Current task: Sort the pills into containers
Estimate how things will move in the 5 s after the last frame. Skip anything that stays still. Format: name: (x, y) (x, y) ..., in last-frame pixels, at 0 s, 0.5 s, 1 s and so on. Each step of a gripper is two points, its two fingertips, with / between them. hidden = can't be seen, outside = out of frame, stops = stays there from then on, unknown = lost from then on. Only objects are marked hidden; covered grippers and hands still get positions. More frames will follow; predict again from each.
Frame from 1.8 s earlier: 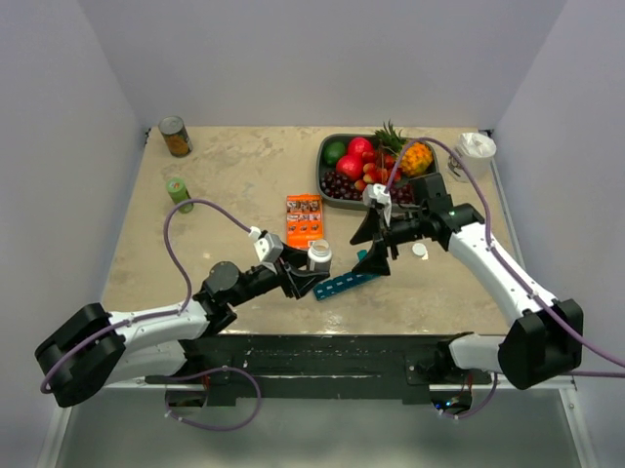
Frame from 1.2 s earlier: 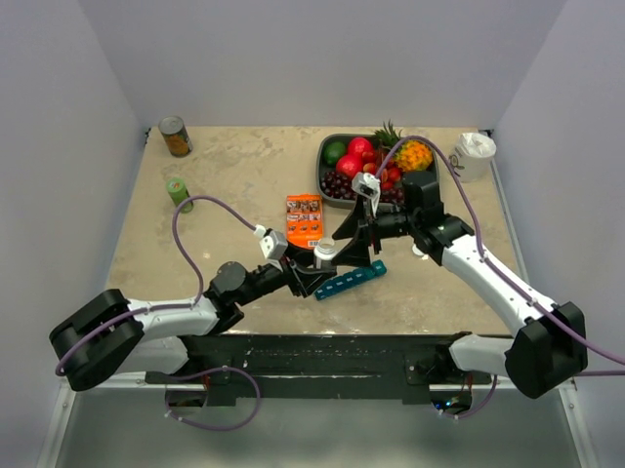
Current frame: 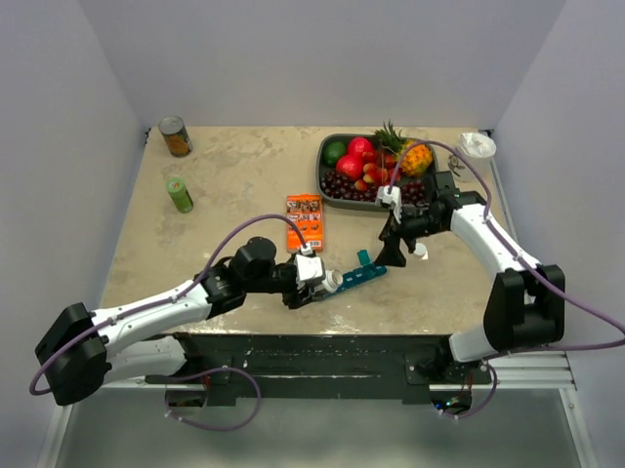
white pill bottle: (325, 284) (336, 284) (341, 282) (335, 282) (334, 278) (334, 276) (327, 276) (289, 234) (276, 223) (294, 240) (305, 256)
robot's left gripper: (321, 277)/(324, 297) (337, 285)/(338, 305) (341, 280)/(342, 299) (336, 281)/(338, 300) (336, 276)/(339, 298) (336, 275)/(339, 294) (332, 276)/(335, 295) (292, 236)/(303, 251) (293, 230)/(303, 248) (298, 241)/(308, 259) (305, 255)/(315, 272)
robot's right gripper: (374, 263)/(378, 239) (359, 299)/(339, 264) (346, 288)/(338, 272) (340, 290)/(332, 271) (339, 286)/(331, 267) (339, 285)/(331, 265) (344, 287)/(332, 250) (374, 251)/(383, 219) (384, 242)/(400, 215) stops

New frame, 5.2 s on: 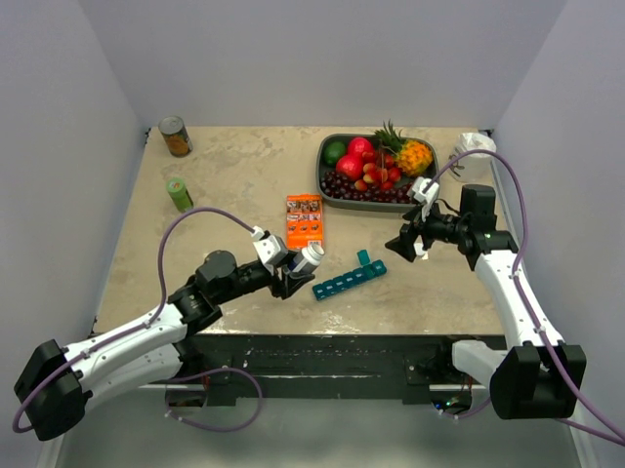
white pill bottle: (306, 260) (306, 263) (305, 267) (307, 274) (306, 275) (303, 275) (302, 275) (301, 276) (303, 280) (312, 286) (321, 286)
teal weekly pill organizer: (350, 279) (350, 279) (350, 279) (350, 279) (350, 279) (346, 282) (335, 290) (323, 297) stops
robot's left gripper: (304, 257)/(314, 275) (304, 260)/(313, 277) (302, 264)/(312, 282) (305, 271)/(314, 288) (304, 272)/(312, 289) (300, 272)/(310, 289) (299, 271)/(308, 288) (297, 273)/(306, 291) (296, 276)/(306, 293) (306, 284)/(315, 300) (311, 285)/(320, 301)
robot's right gripper: (386, 244)/(403, 217) (391, 256)/(406, 228) (404, 274)/(410, 248) (395, 280)/(390, 253) (382, 280)/(374, 256) (379, 275)/(374, 261) (365, 284)/(359, 271) (352, 295)/(346, 278) (367, 285)/(364, 257) (384, 262)/(394, 238) (387, 255)/(401, 232)

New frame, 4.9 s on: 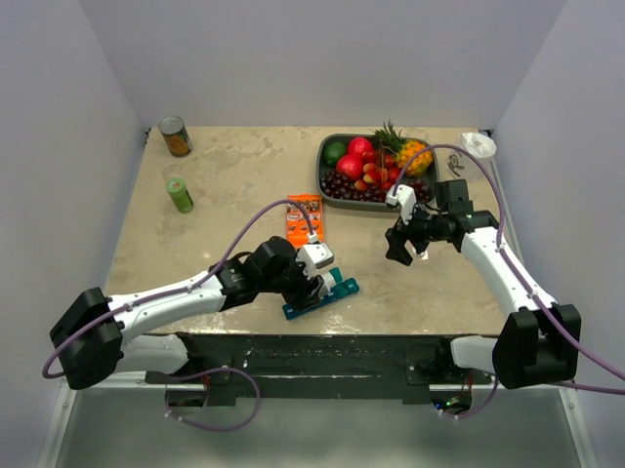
robot's left gripper: (311, 285)/(320, 301) (313, 287)/(322, 302) (315, 288)/(324, 303) (318, 287)/(327, 303) (320, 288)/(329, 303) (317, 291)/(327, 305) (318, 293)/(329, 307) stops

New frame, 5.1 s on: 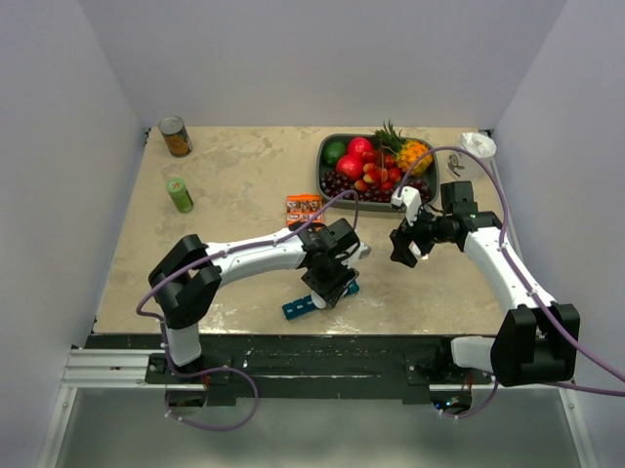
white pill bottle: (326, 293) (326, 293) (328, 293) (331, 293) (324, 292) (304, 290) (297, 288) (298, 289) (299, 291) (301, 292) (308, 294)
robot's left gripper: (320, 294)/(333, 307) (320, 294)/(333, 306) (319, 295)/(332, 307) (316, 295)/(328, 308) (317, 289)/(325, 306) (307, 279)/(314, 302) (301, 275)/(308, 299) (304, 278)/(311, 302) (305, 280)/(311, 303) (306, 282)/(312, 306) (312, 289)/(316, 312)
robot's right gripper: (391, 257)/(406, 234) (392, 257)/(406, 234) (392, 257)/(406, 234) (391, 258)/(406, 235) (392, 261)/(406, 237) (389, 267)/(395, 236) (404, 250)/(421, 229) (412, 256)/(428, 239) (415, 253)/(425, 243) (418, 255)/(424, 249) (385, 247)/(387, 236)

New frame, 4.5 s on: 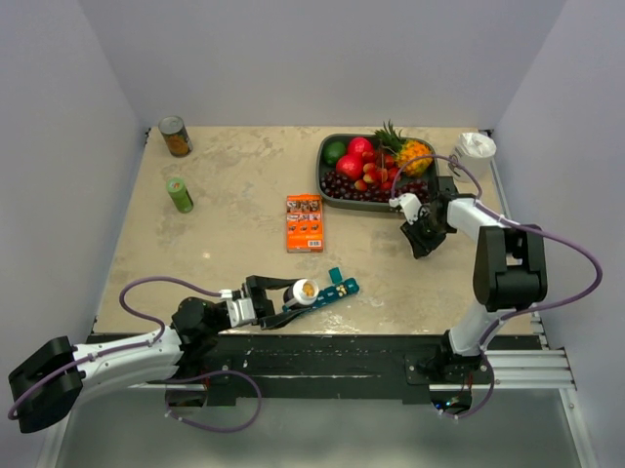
white pill bottle: (301, 292) (308, 294) (315, 296) (321, 297) (321, 295) (319, 293) (315, 291) (311, 281) (310, 276) (311, 281) (317, 294)
white bottle cap: hidden hidden hidden (338, 281) (335, 284) (333, 283) (328, 281) (322, 270) (320, 265) (321, 272) (329, 288)
robot's left gripper: (306, 282)/(312, 306) (312, 289)/(316, 312) (316, 295)/(319, 317) (328, 288)/(332, 309) (326, 288)/(331, 309) (324, 287)/(329, 308) (321, 287)/(327, 306) (310, 269)/(321, 286) (314, 265)/(325, 283) (313, 273)/(321, 293) (319, 289)/(324, 310)
robot's right gripper: (418, 255)/(424, 249) (384, 247)/(387, 236) (354, 278)/(349, 265) (340, 290)/(334, 277) (340, 291)/(335, 278) (338, 291)/(333, 278) (333, 291)/(330, 280) (321, 270)/(325, 263) (317, 268)/(325, 251) (341, 275)/(332, 240) (345, 301)/(324, 272)

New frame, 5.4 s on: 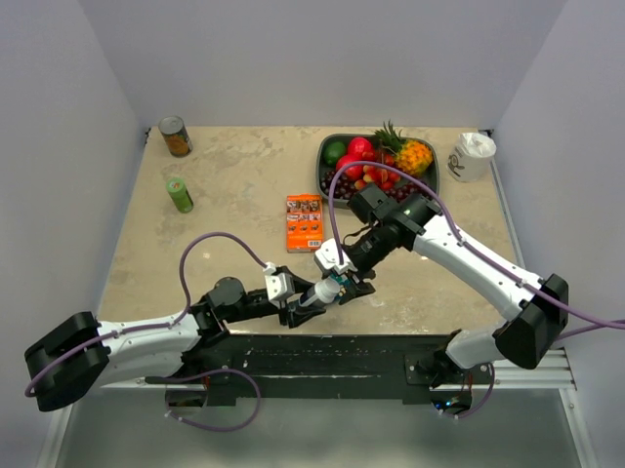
white pill bottle: (318, 293) (318, 292) (315, 289) (310, 288) (304, 279) (308, 280) (316, 286) (320, 290) (320, 290) (319, 289) (314, 287)
white bottle cap: (330, 287) (329, 283) (325, 280) (319, 279) (310, 269) (313, 271) (322, 280) (328, 283) (328, 283) (326, 281) (320, 277)
robot's left gripper: (321, 289)/(326, 309) (320, 287)/(326, 307) (319, 286)/(325, 305) (313, 280)/(322, 298) (306, 270)/(317, 286) (309, 263)/(319, 281) (322, 283)/(325, 304) (325, 287)/(327, 308) (325, 287)/(326, 308) (324, 287)/(326, 307) (319, 284)/(323, 303)
robot's right gripper: (339, 303)/(323, 279) (333, 294)/(324, 280) (327, 291)/(321, 277) (319, 287)/(318, 274) (307, 277)/(310, 263) (324, 281)/(316, 248) (341, 296)/(317, 264) (333, 299)/(318, 281) (332, 297)/(319, 279) (328, 293)/(319, 279) (322, 289)/(315, 274)

